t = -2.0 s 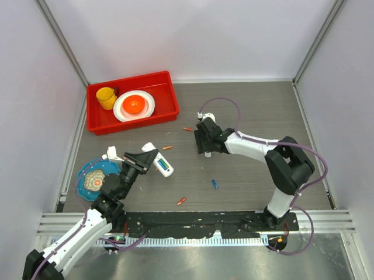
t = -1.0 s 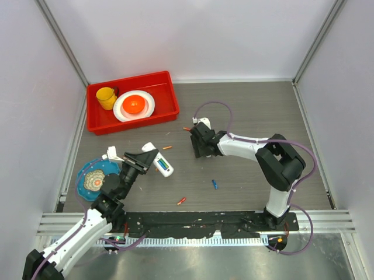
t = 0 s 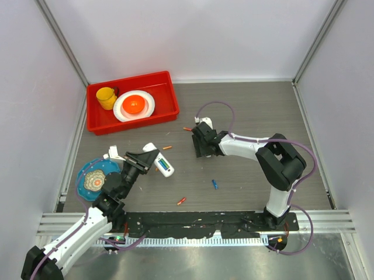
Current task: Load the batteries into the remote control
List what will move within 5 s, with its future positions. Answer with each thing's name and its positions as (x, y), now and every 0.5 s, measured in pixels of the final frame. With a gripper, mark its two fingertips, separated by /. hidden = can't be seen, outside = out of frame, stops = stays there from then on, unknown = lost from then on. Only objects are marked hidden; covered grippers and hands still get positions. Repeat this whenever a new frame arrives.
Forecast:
robot's right gripper: (200, 153)/(212, 150) (200, 153)/(212, 150) (199, 154)/(211, 151) (201, 153)/(213, 151) (204, 149)/(215, 148) (205, 150)/(216, 149) (206, 151)/(216, 150) (205, 149)/(214, 148) stops

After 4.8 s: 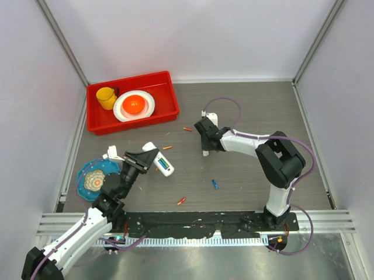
white remote control: (158, 159) (158, 159) (158, 159) (157, 159) (158, 160) (161, 162) (164, 165) stops
white battery cover: (206, 149) (214, 153) (231, 148) (226, 151) (225, 152) stops
robot's left gripper: (156, 150)/(157, 149) (156, 150)/(157, 149) (157, 150)/(157, 149) (155, 150)/(156, 149) (155, 150)/(156, 149) (163, 156)/(164, 154) stops
robot's right gripper: (207, 147)/(209, 147) (216, 149)/(217, 149) (231, 143)/(232, 143) (224, 149)/(226, 147) (215, 150)/(224, 145) (217, 153)/(231, 152) (216, 154)/(230, 153) (219, 154)/(230, 153) (221, 154)/(229, 153) stops

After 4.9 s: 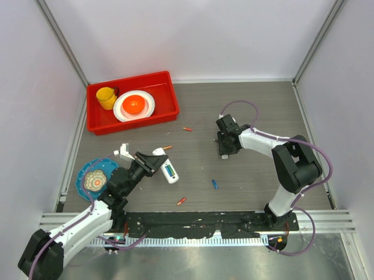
white remote control: (166, 166) (170, 161) (176, 157) (181, 157) (184, 156) (184, 157) stops
white battery cover: (224, 152) (216, 152) (204, 159) (194, 163) (190, 162) (189, 161) stops
robot's left gripper: (165, 157)/(166, 155) (167, 156)/(169, 154) (176, 147)/(177, 145) (181, 147)/(181, 145) (183, 148)/(184, 146) (184, 149)/(185, 147) stops
robot's right gripper: (222, 154)/(228, 154) (222, 150)/(228, 149) (202, 161)/(208, 159) (193, 167)/(198, 165) (188, 165)/(194, 163) stops

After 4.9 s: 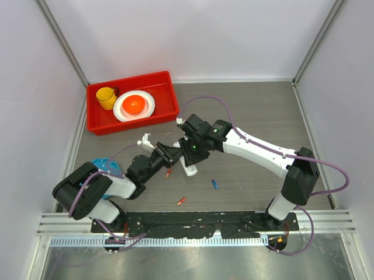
white remote control: (185, 159) (186, 160) (187, 159) (190, 157) (192, 158) (193, 157) (192, 157) (192, 157) (210, 140) hidden (235, 129)
robot's left gripper: (186, 150)/(187, 149) (187, 151)/(188, 149) (187, 151)/(188, 149) (192, 147)/(192, 146) (194, 148)/(195, 147) (195, 149)/(195, 147) (195, 149)/(195, 147) (194, 147)/(194, 146) (187, 142)/(186, 135) (158, 141)/(162, 137) (158, 149)/(166, 146)
robot's right gripper: (187, 165)/(194, 162) (185, 164)/(195, 160) (187, 152)/(200, 148) (195, 161)/(205, 159) (191, 162)/(197, 160) (191, 165)/(194, 164) (190, 167)/(193, 167) (189, 167)/(190, 167) (197, 160)/(199, 159) (246, 138)/(251, 137) (248, 141)/(252, 138)

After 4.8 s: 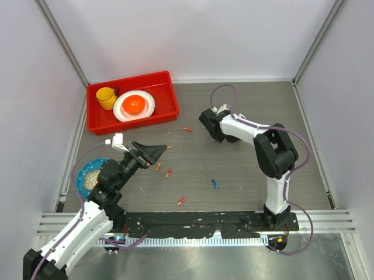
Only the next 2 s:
white remote control: (233, 127) (237, 134) (241, 140) stops
robot's left gripper: (158, 149)/(165, 145) (159, 150)/(166, 147) (159, 152)/(167, 149) (158, 155)/(167, 150) (150, 160)/(165, 150)
robot's right gripper: (245, 137)/(250, 135) (251, 147)/(255, 144) (248, 151)/(254, 147) (232, 154)/(243, 149) (221, 143)/(237, 142)

